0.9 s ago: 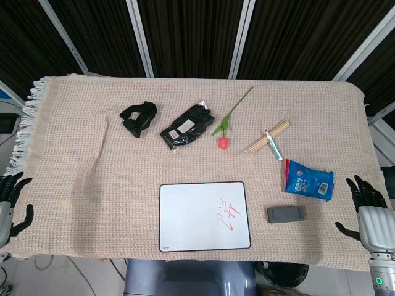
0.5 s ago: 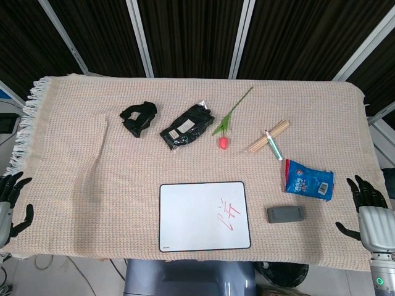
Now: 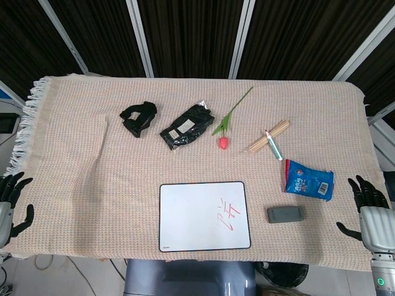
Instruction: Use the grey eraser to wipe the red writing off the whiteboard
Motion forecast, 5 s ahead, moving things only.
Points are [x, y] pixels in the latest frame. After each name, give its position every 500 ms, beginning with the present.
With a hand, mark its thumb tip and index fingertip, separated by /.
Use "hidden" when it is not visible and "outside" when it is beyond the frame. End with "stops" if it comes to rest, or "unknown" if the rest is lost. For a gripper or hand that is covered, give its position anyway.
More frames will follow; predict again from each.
grey eraser: [285, 215] [285, 215] [285, 215] [285, 215] [285, 215] [285, 215] [285, 214] [279, 212] [257, 204] [231, 194] [224, 200]
right robot hand: [337, 223]/[349, 179] [323, 236]/[327, 189] [300, 233]/[296, 190] [287, 229]/[278, 193] [284, 227]/[275, 197] [282, 225]/[275, 202] [280, 222]/[274, 205] [274, 221]/[268, 204] [253, 213]/[246, 196] [226, 203]/[220, 187] [219, 209]/[212, 194]

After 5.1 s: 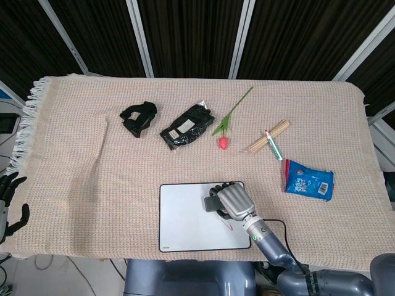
grey eraser: [223, 202] [229, 226] [232, 228] [231, 209] [231, 203] [239, 213] [261, 207] [283, 202] [288, 205] stops
right robot hand: [218, 210]/[210, 195] [225, 234]/[217, 219] [228, 237]/[219, 221] [226, 218]/[219, 202] [226, 212]/[218, 197] [234, 221]/[226, 206] [256, 216]/[249, 200] [277, 210]/[272, 193] [282, 215]/[276, 179] [300, 214]/[299, 169] [322, 220]/[326, 176]

